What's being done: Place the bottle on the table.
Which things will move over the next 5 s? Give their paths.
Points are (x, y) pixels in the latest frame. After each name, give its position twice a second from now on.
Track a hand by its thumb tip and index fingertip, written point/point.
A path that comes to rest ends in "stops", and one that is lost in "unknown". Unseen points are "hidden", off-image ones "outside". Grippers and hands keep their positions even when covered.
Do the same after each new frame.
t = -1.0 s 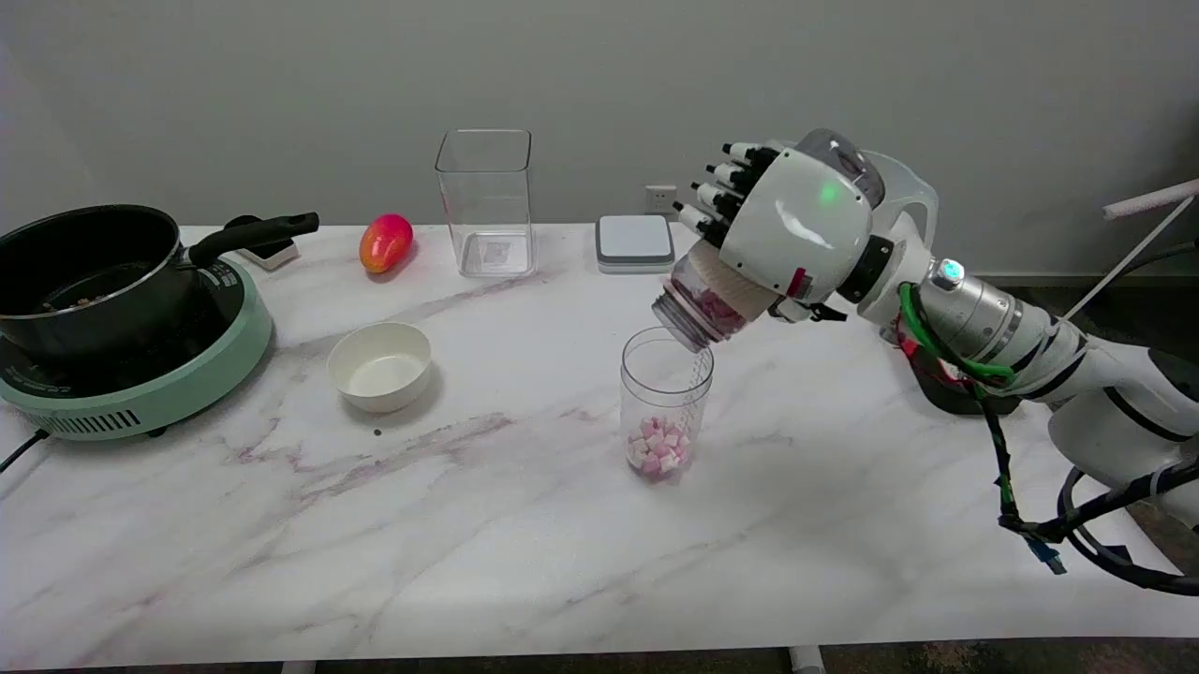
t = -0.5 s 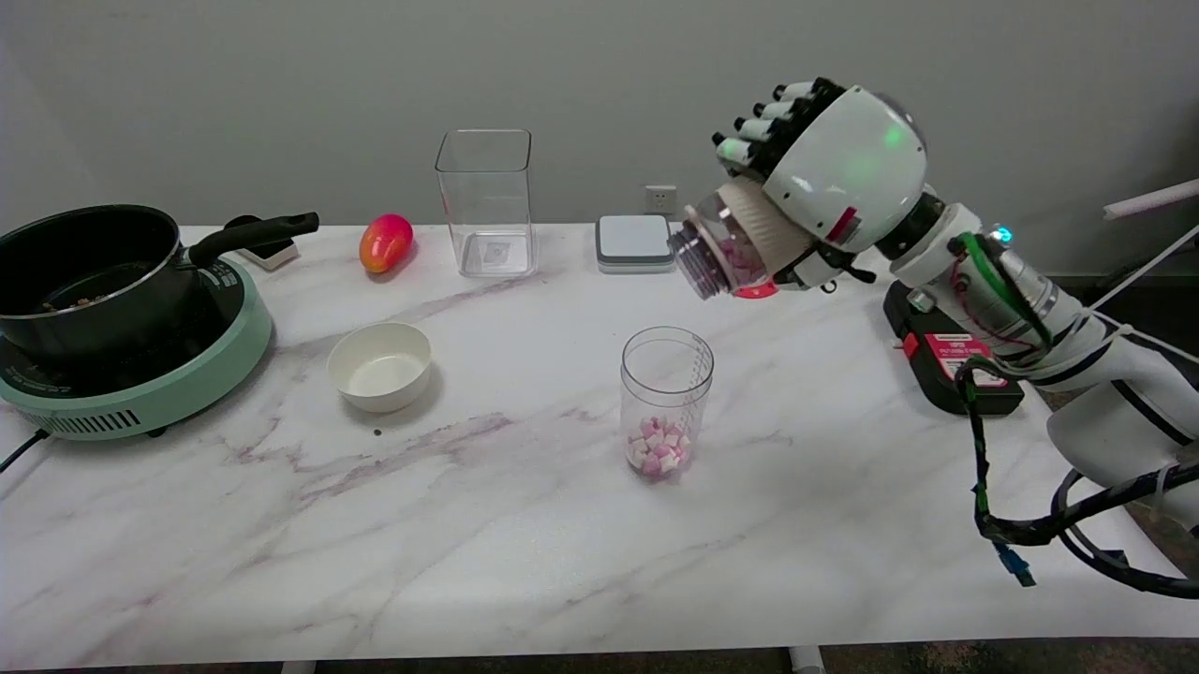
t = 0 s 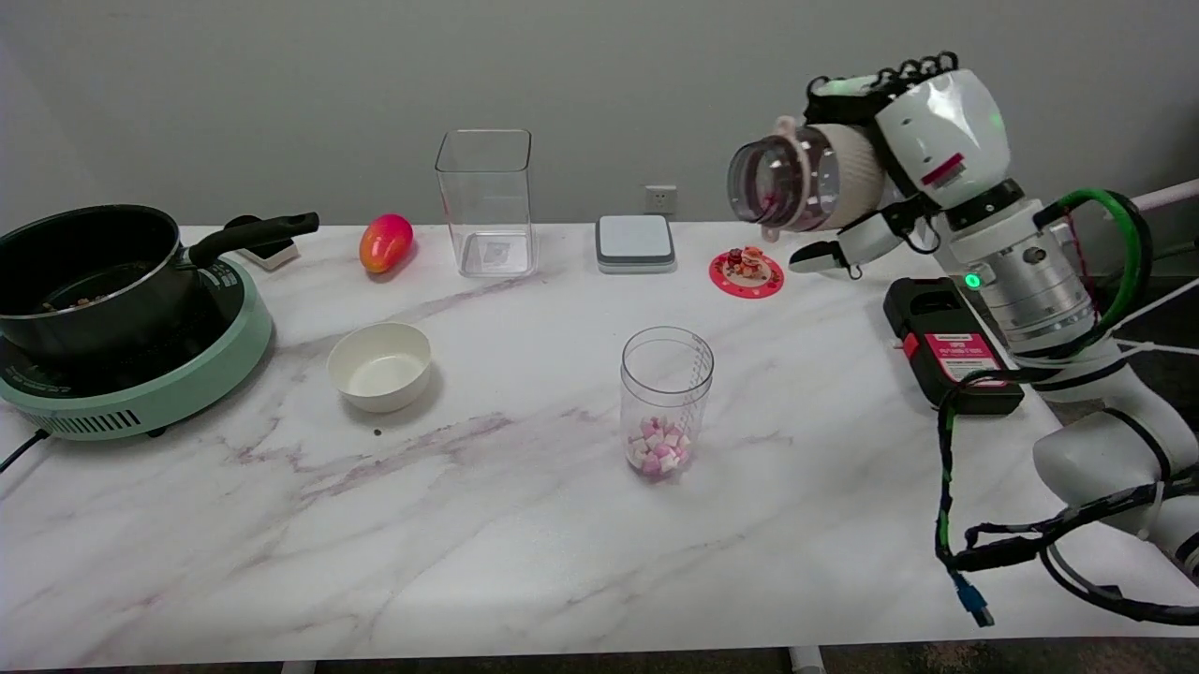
clear bottle with beige sleeve: (832, 178) (892, 225) (875, 243) (794, 238) (720, 249) (693, 264) (699, 266) (727, 273) (761, 285) (767, 288) (768, 298)
five-fingered robot hand: (792, 262)/(806, 112) (830, 292)/(888, 165) (822, 285)/(882, 198) (747, 274)/(801, 197) (676, 279)/(725, 204) (647, 294)/(698, 219) (650, 292)/(702, 221) (678, 288)/(732, 228) (710, 290)/(768, 241) (718, 299)/(777, 245) (725, 315)/(781, 250)

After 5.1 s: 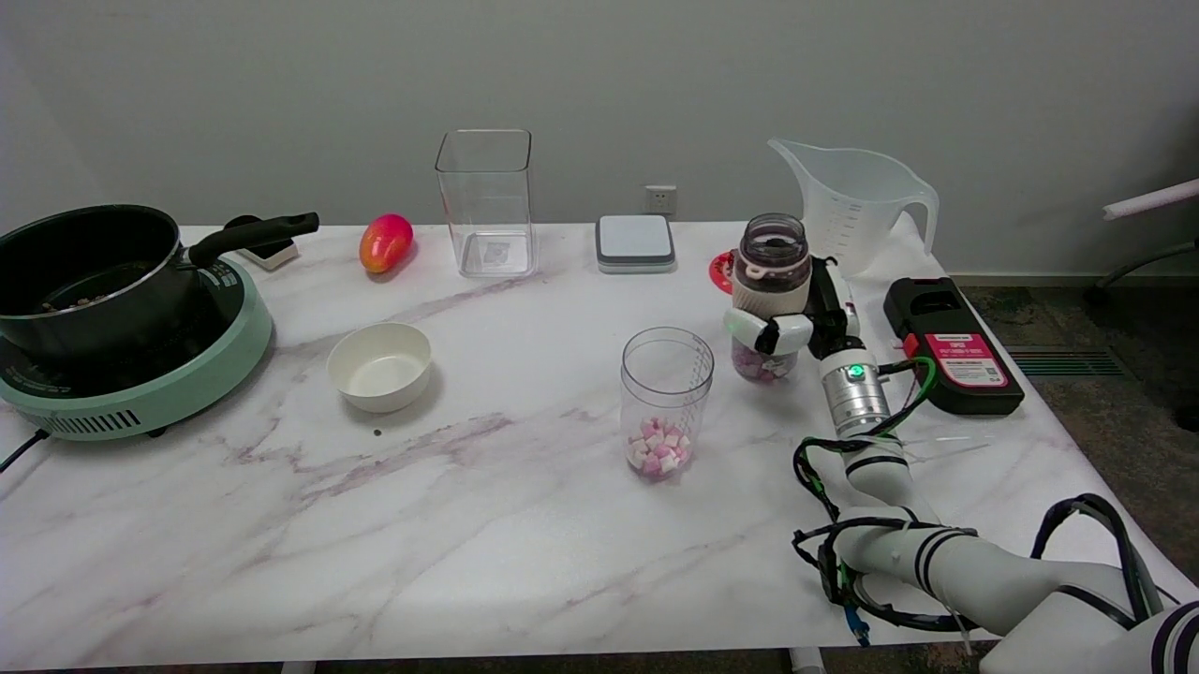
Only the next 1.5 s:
five-fingered robot hand: (727, 318)/(781, 251) (736, 343)/(804, 240) (787, 371)/(819, 221) (825, 370)/(868, 213)

